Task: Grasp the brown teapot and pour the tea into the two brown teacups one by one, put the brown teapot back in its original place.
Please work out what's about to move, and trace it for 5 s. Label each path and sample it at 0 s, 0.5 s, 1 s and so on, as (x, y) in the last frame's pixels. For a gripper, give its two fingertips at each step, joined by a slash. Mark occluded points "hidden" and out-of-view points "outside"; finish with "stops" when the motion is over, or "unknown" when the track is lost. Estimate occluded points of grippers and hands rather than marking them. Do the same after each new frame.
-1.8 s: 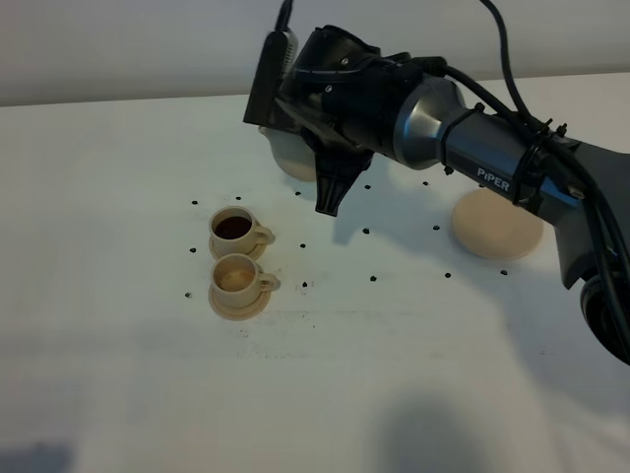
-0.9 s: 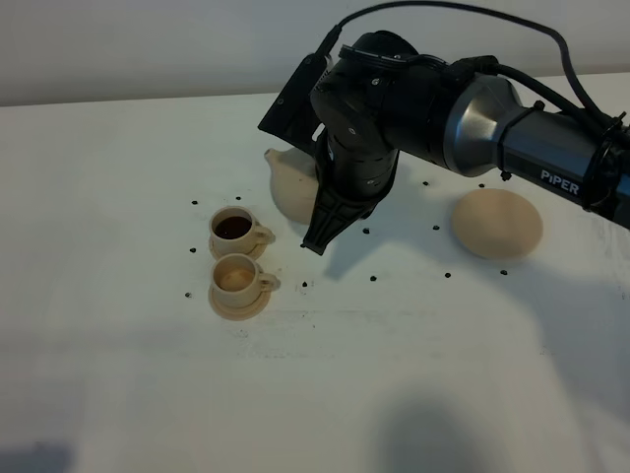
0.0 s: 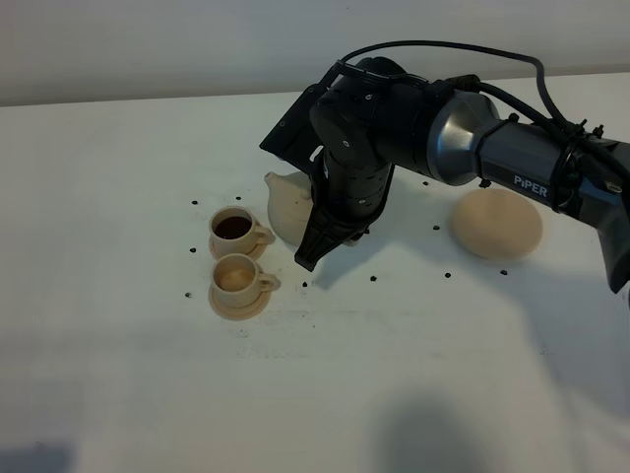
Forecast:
brown teapot: (304, 211) (311, 208) (308, 200) (316, 240) (303, 240) (293, 233) (283, 225) (275, 222) (272, 218) (269, 214) (263, 213)
black robot gripper: (345, 238)/(353, 231) (351, 234)/(359, 226) (349, 221)/(355, 212) (360, 254)/(365, 244) (350, 248)/(350, 236) (338, 230)/(336, 218) (327, 214)/(323, 203) (316, 206)/(311, 195) (313, 200)/(307, 190) (308, 194)/(301, 184) (302, 190)/(295, 182)

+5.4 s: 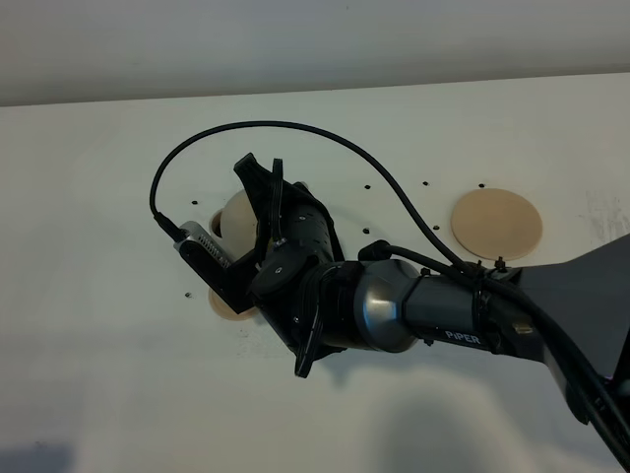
brown teapot: (258, 220) (251, 214) (251, 214) (251, 214) (250, 210) (249, 205) (247, 205) (249, 203) (255, 202) stops
black robot gripper: (300, 195)/(291, 187) (294, 183)/(284, 176) (291, 181)/(282, 175) (289, 178)/(280, 172) (286, 173)/(276, 167) (283, 168)/(273, 162) (281, 168)/(271, 162) (282, 166)/(272, 160) (289, 164)/(278, 158) stops

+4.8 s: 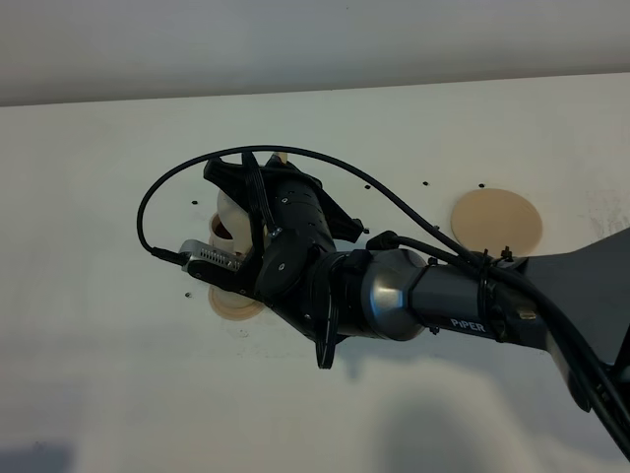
brown teapot: (254, 203) (254, 203) (254, 203) (253, 204) (258, 210) (263, 205) (277, 201) (304, 208) (317, 231) (320, 256) (320, 270)
black robot gripper: (287, 166)/(277, 160) (287, 166)/(277, 160) (287, 166)/(277, 160) (287, 166)/(276, 160) (295, 175)/(285, 169) (303, 177)/(295, 170) (319, 184)/(313, 175) (349, 207)/(347, 195) (361, 241)/(365, 230) (361, 277)/(369, 267) (359, 298)/(367, 289)

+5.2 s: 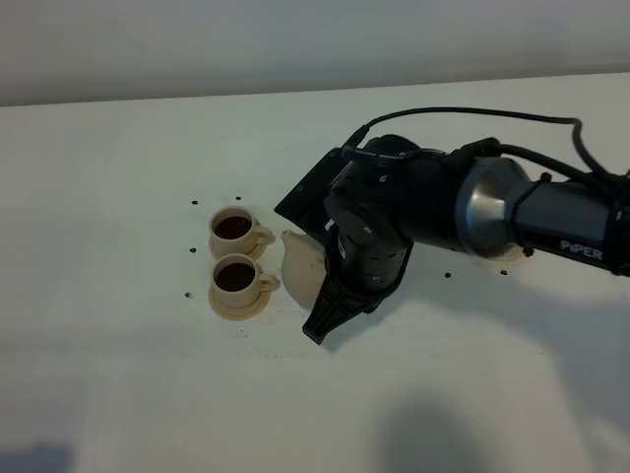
brown teapot: (319, 274) (364, 235) (421, 210) (479, 186) (497, 200) (495, 210) stops
black robot gripper: (357, 304)/(366, 296) (400, 269)/(410, 262) (452, 246)/(464, 241) (505, 224)/(518, 220) (519, 235)/(532, 231) (514, 246)/(531, 242) (524, 254)/(548, 248) (557, 275)/(584, 266) outside outside outside

